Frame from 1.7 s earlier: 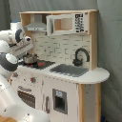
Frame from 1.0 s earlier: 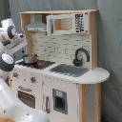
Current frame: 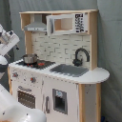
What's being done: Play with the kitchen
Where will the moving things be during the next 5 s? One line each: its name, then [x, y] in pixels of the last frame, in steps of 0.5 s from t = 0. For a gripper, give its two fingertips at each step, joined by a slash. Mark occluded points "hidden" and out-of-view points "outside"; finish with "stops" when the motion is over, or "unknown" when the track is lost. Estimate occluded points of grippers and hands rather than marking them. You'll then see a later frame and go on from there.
white robot gripper: [18, 49]/[10, 58] [15, 49]/[8, 58] [12, 48]/[5, 58] [9, 47]/[2, 58] [6, 47]/[0, 58] [5, 47]/[0, 58] outside outside outside outside outside

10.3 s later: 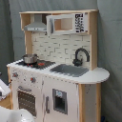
white robot gripper: [10, 82]/[1, 74] [13, 83]/[5, 73] [15, 83]/[8, 72] [16, 82]/[10, 72] [17, 82]/[11, 71] [18, 81]/[12, 71] [18, 79]/[13, 72] [17, 77]/[13, 73] [17, 76]/[13, 73] [17, 76]/[13, 74] [18, 75]/[13, 74]

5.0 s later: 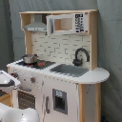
white robot gripper: [18, 75]/[13, 74] [18, 75]/[12, 75] [18, 75]/[12, 75] [20, 76]/[10, 74] [19, 77]/[8, 75] [17, 78]/[7, 76] [16, 79]/[5, 77] [19, 81]/[9, 79] [22, 83]/[13, 81] [27, 83]/[17, 81] [33, 82]/[24, 80]

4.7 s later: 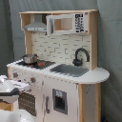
white robot gripper: [29, 83]/[20, 81] [34, 82]/[25, 79] [36, 81]/[28, 79] [37, 80]/[28, 78] [36, 79]/[29, 78] [36, 79]/[30, 79] [35, 78]/[30, 79] [35, 79]/[31, 80] [35, 79]/[31, 79] stops

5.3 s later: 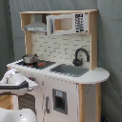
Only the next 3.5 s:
white robot gripper: [35, 80]/[31, 79] [35, 81]/[31, 78] [35, 81]/[31, 77] [34, 82]/[31, 77] [34, 82]/[31, 77] [34, 84]/[31, 76] [35, 86]/[31, 76] [35, 87]/[30, 75]

